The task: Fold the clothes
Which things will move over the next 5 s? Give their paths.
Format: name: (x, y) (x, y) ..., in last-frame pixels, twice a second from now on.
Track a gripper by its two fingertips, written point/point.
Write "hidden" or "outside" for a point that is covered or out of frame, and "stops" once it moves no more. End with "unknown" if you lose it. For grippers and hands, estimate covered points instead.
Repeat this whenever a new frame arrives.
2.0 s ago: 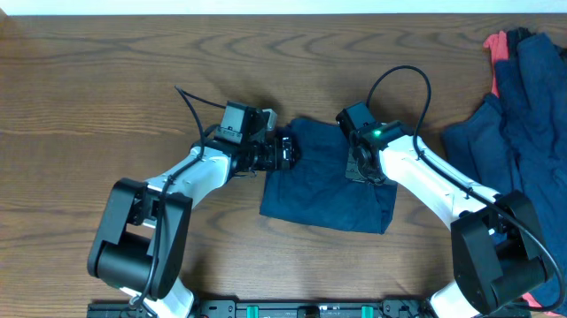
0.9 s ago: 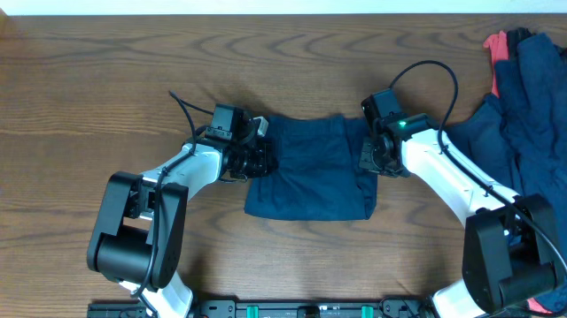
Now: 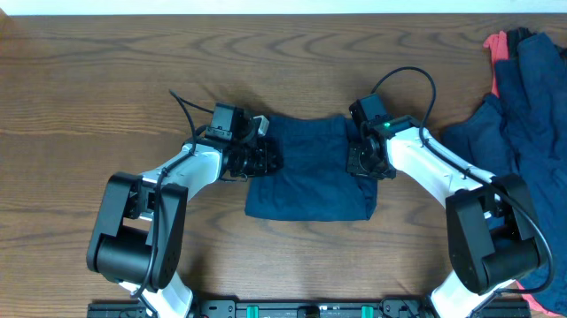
folded navy blue shorts: (313, 168) (253, 157) (160, 145) (92, 136) stops
robot's left gripper: (273, 165)/(280, 164) (170, 143)/(171, 142) (66, 153)/(67, 152) (63, 178)/(86, 145) (49, 163)/(74, 126) (175, 149)/(213, 136) (195, 172)/(238, 173) (156, 174)/(209, 177) (152, 181)/(206, 183) stops
robot's right gripper: (358, 169)/(366, 171) (385, 160)/(395, 162) (388, 163)/(398, 165) (388, 163)/(398, 165) (387, 162)/(399, 164) (373, 144)/(396, 149) (371, 142)/(405, 147) (385, 138)/(434, 147) (394, 151)/(446, 162) (394, 151)/(445, 161) (419, 161)/(470, 179)

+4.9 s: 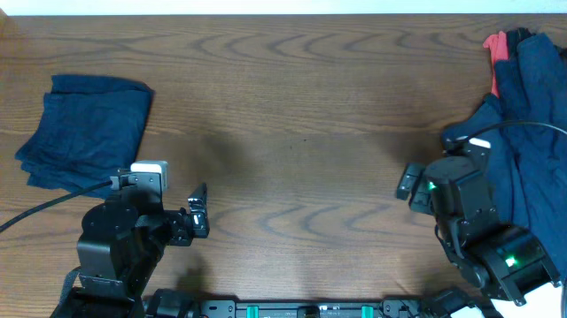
robot's left gripper: (152, 181)/(206, 183) (153, 181)/(206, 184) (153, 181)/(206, 184) (153, 181)/(206, 184) (153, 181)/(206, 184) (153, 181)/(206, 184) (142, 199)/(195, 198) (153, 191)/(200, 190) (154, 176)/(202, 176) stops
robot's right gripper: (408, 164)/(460, 177) (424, 149)/(472, 161) (417, 166)/(464, 168) (411, 177)/(459, 176) stops

